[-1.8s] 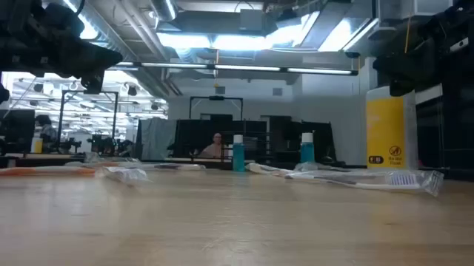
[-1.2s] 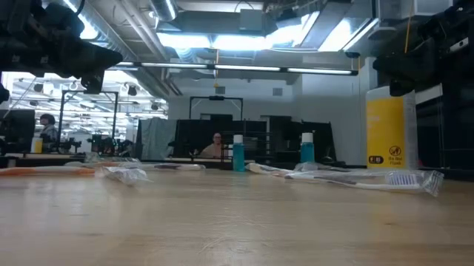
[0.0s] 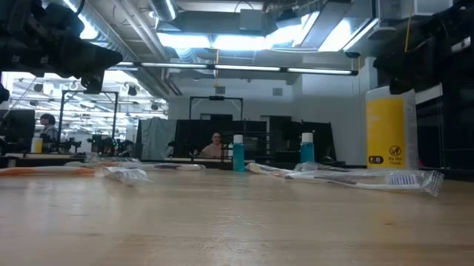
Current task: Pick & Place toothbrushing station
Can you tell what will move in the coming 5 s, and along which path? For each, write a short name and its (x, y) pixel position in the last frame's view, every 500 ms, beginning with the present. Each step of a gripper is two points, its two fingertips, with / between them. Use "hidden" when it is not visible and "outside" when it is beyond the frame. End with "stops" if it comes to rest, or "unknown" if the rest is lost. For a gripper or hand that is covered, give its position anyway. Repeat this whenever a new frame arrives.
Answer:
robot's left gripper: (121, 59)/(120, 58) (123, 56)/(122, 56) (121, 9)/(121, 7) outside outside outside (172, 4)/(172, 3) (179, 26)/(180, 22) (147, 32)/(152, 12) (144, 24)/(146, 1) (143, 19)/outside
robot's right gripper: (374, 63)/(373, 64) (367, 61)/(366, 63) outside outside outside outside outside (333, 38)/(332, 39) (303, 88)/(315, 92) (301, 116)/(311, 116) (299, 118)/(310, 120)

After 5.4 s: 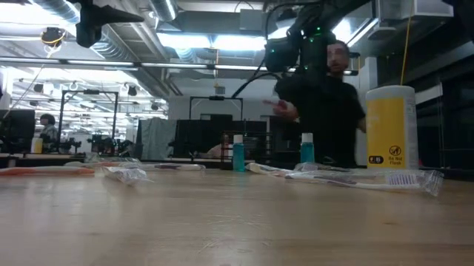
small blue mouthwash bottle: (307, 151) (305, 151) (305, 151) (304, 151) (291, 142) (269, 128) (248, 113) (249, 111) (248, 115) (248, 117) (249, 120)
robot's left gripper: (144, 20)/outside (145, 19)/outside (145, 19)/outside (145, 19)/outside (145, 19)/outside (145, 21)/outside (145, 21)/outside (147, 16)/outside (148, 13)/outside (149, 8)/outside (149, 6)/outside
robot's right gripper: (305, 133)/(316, 136) (306, 140)/(317, 143) (298, 141)/(310, 144) (299, 142)/(308, 143) (288, 131)/(293, 133) (248, 84)/(254, 86) (249, 102)/(255, 104) (249, 99)/(255, 101) (249, 105)/(255, 106) (249, 108)/(255, 109) (248, 114)/(254, 115)

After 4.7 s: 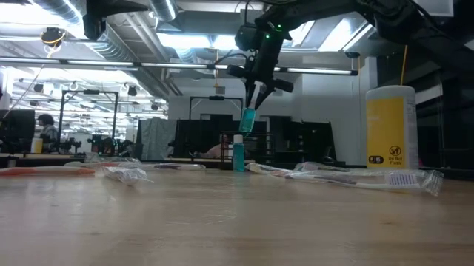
small blue mouthwash bottle: (248, 117) (249, 122) (249, 126) (247, 128) (246, 131) stops
robot's left gripper: (149, 8)/outside (150, 5)/outside (149, 5)/outside (150, 4)/outside (150, 3)/outside (140, 11)/outside (137, 12)/outside (139, 3)/outside outside outside outside
robot's right gripper: (249, 108)/(255, 110) (250, 115)/(256, 116) (250, 115)/(256, 116) (246, 120)/(256, 121) (243, 115)/(254, 117) (240, 61)/(245, 65) (232, 105)/(242, 107) (238, 113)/(247, 114) (235, 123)/(244, 125) (233, 127)/(245, 128) (231, 136)/(243, 136)

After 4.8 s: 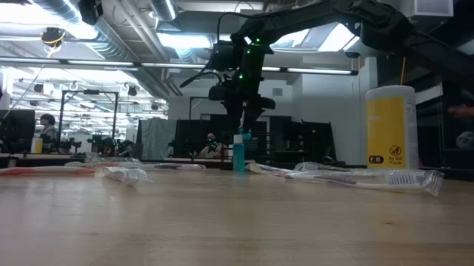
small blue mouthwash bottle: (238, 154) (238, 154) (245, 158) (264, 166) (278, 167) stops
robot's right gripper: (233, 133)/(245, 134) (231, 135)/(243, 136) (234, 137)/(240, 137) (237, 137)/(238, 137) (246, 134)/(249, 133) (261, 138)/(268, 135) (281, 151)/(290, 148) (283, 158)/(296, 157) (286, 176)/(300, 175) (278, 173)/(293, 173) (277, 175)/(290, 176)

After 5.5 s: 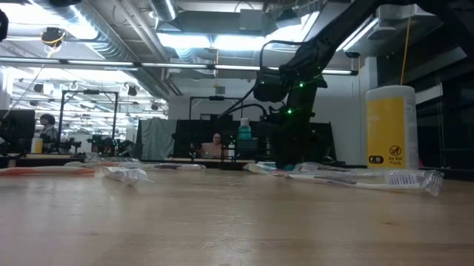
small blue mouthwash bottle: (275, 166) (263, 106) (231, 5) (235, 14) (239, 22) (243, 30) (243, 30) (243, 30) (242, 29) (237, 32) (228, 44)
wrapped orange and white toothbrush: (280, 173) (259, 174) stops
robot's left gripper: outside outside outside (189, 27)/outside (212, 38)/(220, 6) (227, 35)/(235, 2) (227, 33)/(232, 13) (229, 32)/(232, 20) (229, 36)/(233, 24) (229, 41)/(233, 30) (225, 38)/(228, 29)
robot's right gripper: (277, 177)/(284, 177) (263, 103)/(269, 110) (227, 1)/(233, 18) (244, 31)/(250, 44) (243, 30)/(249, 43) (244, 33)/(249, 45) (243, 32)/(249, 45) (244, 31)/(250, 44) (242, 24)/(249, 41) (237, 7)/(248, 37) (272, 7)/(285, 44)

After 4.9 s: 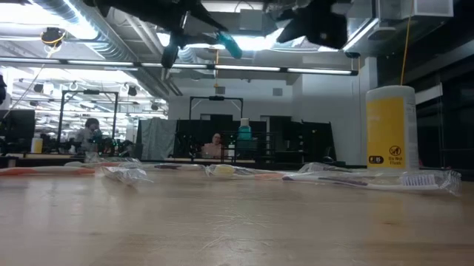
small blue mouthwash bottle: (228, 43) (228, 47) (238, 82) (242, 98) (243, 109) (249, 112) (255, 111) (250, 110) (247, 112) (245, 115) (244, 117)
robot's left gripper: (224, 41)/(227, 32) (226, 36)/(229, 31) (234, 77)/(238, 75) (242, 87)/(247, 86) (240, 104)/(245, 102) (247, 103)/(252, 101) (255, 103)/(258, 101) (251, 101)/(252, 99) (245, 108)/(247, 106) (244, 106)/(245, 105) (249, 109)/(250, 108)
robot's right gripper: (268, 5)/(280, 42) (304, 24)/(320, 55) (318, 30)/(341, 59) (322, 28)/(349, 56) (323, 28)/(350, 55) (324, 25)/(350, 54) (322, 22)/(349, 51) (325, 17)/(353, 47) (324, 17)/(353, 47) stops

